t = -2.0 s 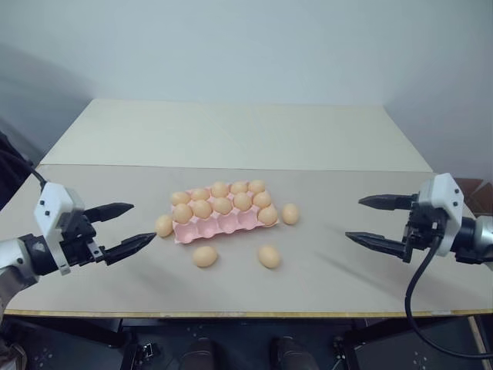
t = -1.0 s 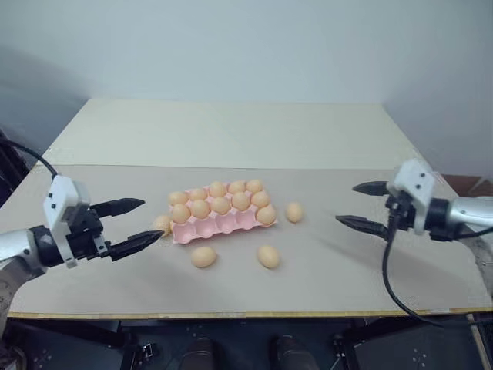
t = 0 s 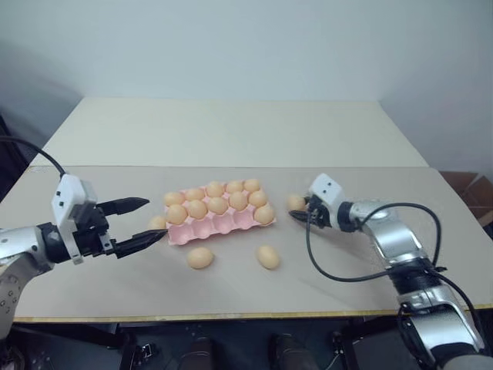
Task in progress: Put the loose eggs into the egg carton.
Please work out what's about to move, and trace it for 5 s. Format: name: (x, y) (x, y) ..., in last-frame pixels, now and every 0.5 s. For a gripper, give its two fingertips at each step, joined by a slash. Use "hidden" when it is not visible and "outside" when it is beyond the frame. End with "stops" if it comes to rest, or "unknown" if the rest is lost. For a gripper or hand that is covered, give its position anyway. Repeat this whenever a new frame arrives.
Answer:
brown egg: (297, 204) (251, 202) (248, 209) (245, 215) (243, 219) stops
brown egg: (268, 257) (264, 258) (266, 257) (267, 256) (269, 255) (267, 252) (265, 244) (246, 260) (260, 253) (267, 255) (270, 263)
right gripper: (303, 198)/(289, 213) (258, 195)/(245, 214) (285, 204)/(274, 228) (321, 210)/(311, 241) (349, 214)/(340, 252) (297, 229)/(289, 262) (274, 239)/(267, 255) (272, 243)/(270, 249) (273, 230)/(266, 264) (281, 231)/(276, 266) (285, 233)/(280, 267)

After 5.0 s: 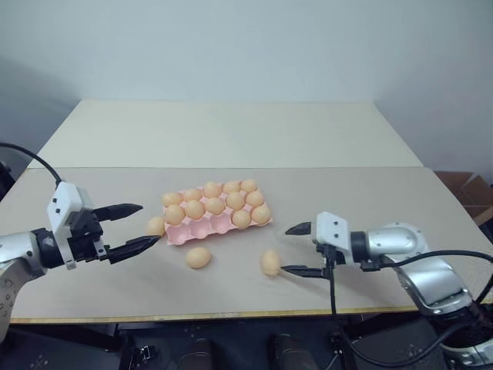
brown egg: (270, 263) (255, 262) (241, 257) (234, 247) (227, 244) (225, 246) (225, 250) (228, 249) (220, 217) (221, 221) (218, 221)
right gripper: (285, 233)/(280, 267) (266, 242)/(261, 276) (266, 242)/(262, 276) (264, 237)/(259, 272) (253, 229)/(249, 264) (235, 232)/(230, 264) (232, 239)/(228, 263) (233, 240)/(229, 257) (224, 203)/(218, 226) (263, 184)/(252, 218) (330, 215)/(324, 251)

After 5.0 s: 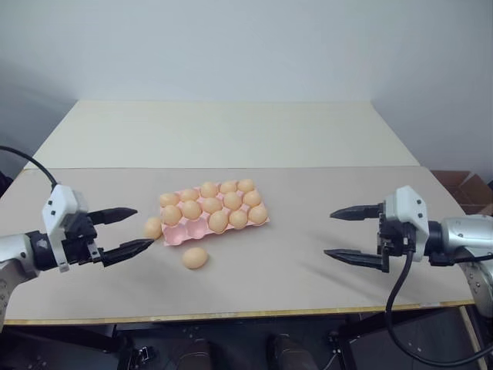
brown egg: (153, 227) (154, 227) (156, 227) (158, 224) (143, 222) (195, 199) (202, 226) stops
left gripper: (138, 211)/(154, 240) (136, 210)/(155, 236) (126, 207)/(150, 223) (150, 216)/(169, 229) (137, 218)/(153, 227) (193, 193)/(205, 207) (200, 200)/(211, 225) (168, 205)/(180, 233) (145, 233)/(155, 266) (167, 229)/(175, 264) (197, 239)/(204, 272)

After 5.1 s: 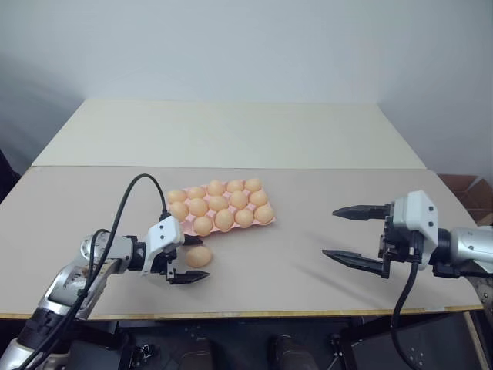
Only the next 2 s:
brown egg: (199, 257) (186, 240) (175, 225) (180, 230) (180, 230)
left gripper: (203, 241)/(210, 274) (186, 230)/(195, 251) (171, 214)/(182, 231) (159, 211)/(176, 236) (119, 217)/(137, 246)

